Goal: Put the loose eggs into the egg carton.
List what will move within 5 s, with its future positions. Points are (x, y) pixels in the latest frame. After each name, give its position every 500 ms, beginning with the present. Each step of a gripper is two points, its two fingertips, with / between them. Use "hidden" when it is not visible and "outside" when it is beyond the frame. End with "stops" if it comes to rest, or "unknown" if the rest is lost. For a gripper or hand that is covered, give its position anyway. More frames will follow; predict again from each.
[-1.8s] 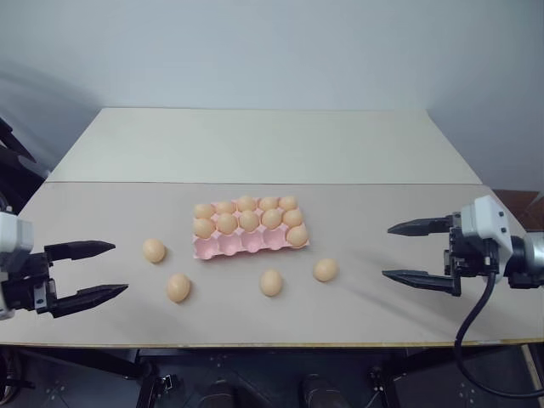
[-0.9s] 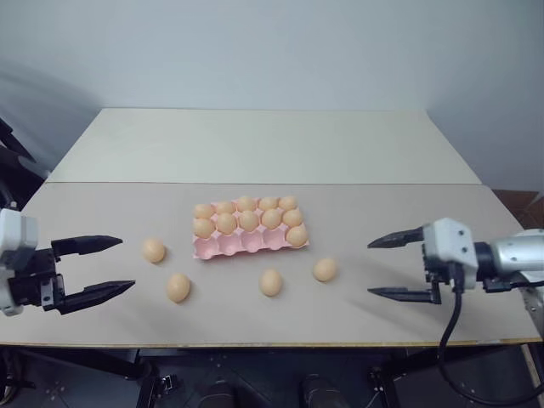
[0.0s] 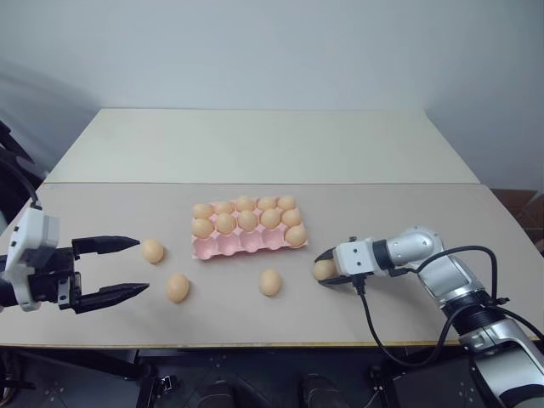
brown egg: (324, 269) (273, 221) (274, 227) (275, 233) stops
brown egg: (269, 282) (271, 282) (271, 282) (271, 282) (271, 282) (271, 282) (266, 273) (254, 249) (250, 237) stops
left gripper: (140, 242)/(150, 285) (140, 239)/(150, 281) (139, 238)/(148, 281) (137, 238)/(145, 280) (137, 237)/(144, 280) (139, 239)/(146, 282) (141, 242)/(149, 285) (142, 242)/(150, 285) (142, 242)/(151, 285) (136, 241)/(145, 283) (125, 240)/(136, 280)
right gripper: (314, 260)/(318, 282) (264, 210)/(263, 232) (303, 220)/(302, 252) (341, 231)/(341, 271) (338, 241)/(341, 287) (282, 255)/(289, 295) (254, 259)/(259, 288) (244, 237)/(244, 260) (242, 214)/(238, 243) (283, 212)/(279, 252) (345, 230)/(346, 275)

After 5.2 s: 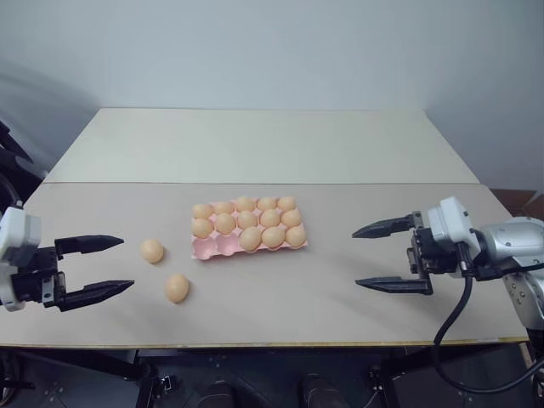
brown egg: (177, 287) (180, 286) (182, 285) (204, 261) (231, 233) (231, 241) stops
brown egg: (152, 251) (156, 248) (158, 247) (158, 247) (159, 247) (156, 249) (161, 247) (160, 247) (159, 246) (157, 243) (179, 212)
left gripper: (124, 241)/(134, 281) (162, 270)/(171, 309) (184, 269)/(193, 300) (204, 246)/(214, 271) (230, 216)/(241, 241) (173, 206)/(192, 239) (115, 238)/(135, 275) (115, 235)/(139, 268) (135, 234)/(161, 253) (154, 238)/(168, 248) (177, 207)/(192, 220)
right gripper: (352, 235)/(355, 281) (349, 234)/(352, 280) (346, 229)/(348, 278) (345, 226)/(345, 273) (344, 221)/(341, 268) (344, 220)/(340, 267) (347, 222)/(344, 266) (347, 224)/(345, 268) (347, 224)/(344, 270) (347, 220)/(343, 268) (347, 218)/(343, 267)

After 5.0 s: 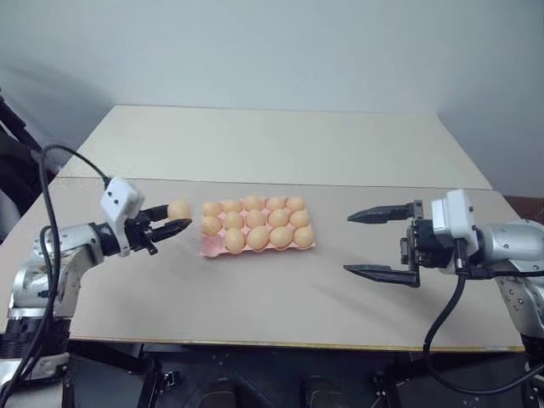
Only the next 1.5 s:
brown egg: (179, 212) (208, 241) stops
left gripper: (177, 207)/(192, 220) (206, 223)/(221, 247) (167, 213)/(184, 243) (129, 247)/(139, 286)
right gripper: (347, 218)/(343, 267) (347, 220)/(342, 268) (348, 217)/(343, 263) (357, 218)/(353, 260)

